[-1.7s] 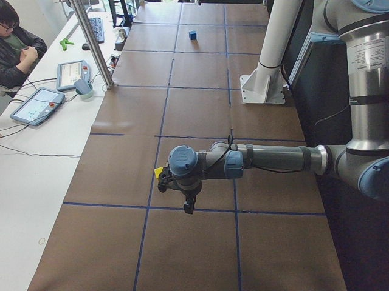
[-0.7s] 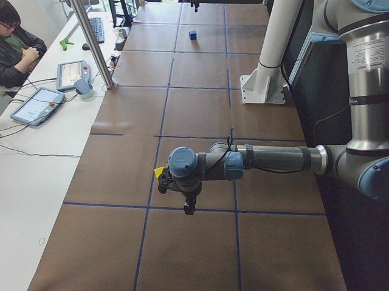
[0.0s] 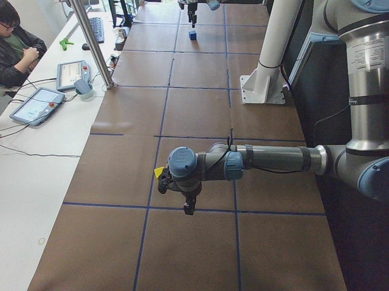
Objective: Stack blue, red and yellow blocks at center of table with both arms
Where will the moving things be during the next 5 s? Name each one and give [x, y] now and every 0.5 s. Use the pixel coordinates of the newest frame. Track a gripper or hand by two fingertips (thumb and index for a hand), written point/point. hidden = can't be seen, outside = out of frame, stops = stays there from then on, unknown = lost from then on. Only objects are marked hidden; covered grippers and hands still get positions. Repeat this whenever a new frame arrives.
blue block: [193, 35] [193, 35] [193, 35] [191, 38] [187, 46] [186, 60] [187, 77] [189, 80] [190, 84] stops
robot's right gripper: [194, 29]/[191, 24] [195, 36]/[192, 31] [197, 39]/[194, 34] [195, 40]/[193, 37] [189, 46]/[188, 43] [188, 68]/[188, 64] [190, 84]/[192, 79] [192, 88]/[194, 83] [194, 91]/[195, 85] [191, 90]/[193, 82] [181, 75]/[182, 68]

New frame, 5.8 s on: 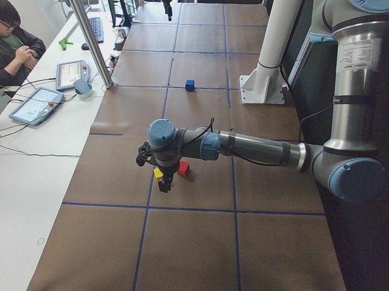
red block: [184, 169] [184, 169] [184, 169] [184, 169] [184, 169] [184, 169] [182, 160] [179, 145] [182, 114] [186, 92] [189, 86]
robot's left gripper: [170, 190]/[178, 170] [162, 183]/[172, 164] [164, 172]/[176, 156] [170, 171]/[178, 156] [176, 174]/[184, 159] [181, 174]/[187, 160] [183, 171]/[188, 162] [179, 153]/[182, 145] [180, 117]/[182, 110] [190, 91]/[191, 85] [194, 84]/[195, 79]
robot's right gripper: [172, 24]/[169, 18] [191, 5]/[186, 1] [198, 3]/outside stops

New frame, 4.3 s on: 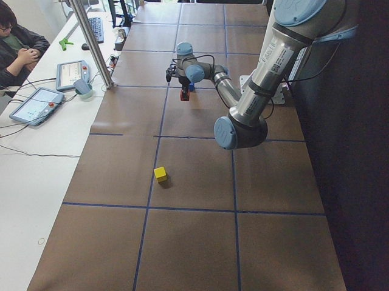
red block: [185, 95] [188, 89] [191, 82] stops
robot's left gripper: [186, 101]/[187, 94] [193, 85]/[194, 80] [194, 83]/[195, 78] [193, 82]/[194, 77] [192, 83]/[193, 78] [191, 83]/[192, 78] [190, 83]/[191, 76] [185, 81]/[187, 71] [179, 84]/[182, 73] [165, 121]/[173, 109] [168, 156]/[172, 140]

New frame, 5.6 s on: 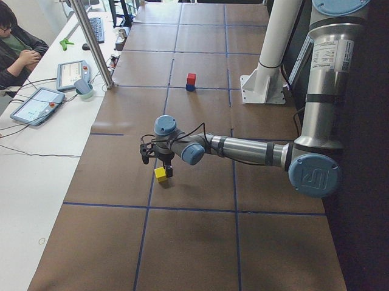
yellow block: [160, 174] [160, 174] [160, 174] [158, 165] [156, 156] [157, 144] [168, 118] [180, 92] [190, 70] stops
robot's left gripper: [168, 176]/[165, 160] [166, 178]/[163, 162] [165, 179]/[162, 164] [166, 181]/[163, 167] [163, 177]/[162, 168] [160, 145]/[160, 137] [170, 98]/[171, 92] [185, 79]/[186, 73] [193, 77]/[194, 72] stops

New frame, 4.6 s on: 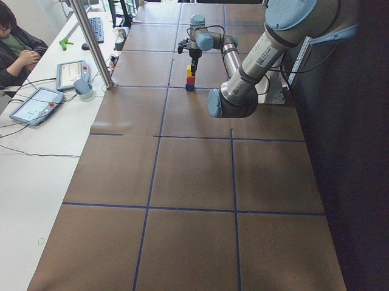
human hand on the left: [26, 52]/[33, 52] [26, 52]/[33, 52] [26, 52]/[33, 52] [26, 52]/[33, 52] [26, 52]/[33, 52] [31, 55]/[37, 55] [34, 57]/[39, 57] [34, 58]/[40, 58] [32, 65]/[37, 66] [29, 73]/[33, 74] [29, 73]/[33, 74]
robot's left gripper: [194, 77]/[195, 72] [193, 77]/[195, 72] [192, 77]/[194, 70] [185, 71]/[187, 62] [177, 90]/[182, 79] [160, 142]/[170, 130] [166, 196]/[174, 177] [182, 214]/[187, 193] [184, 216]/[189, 194] stops

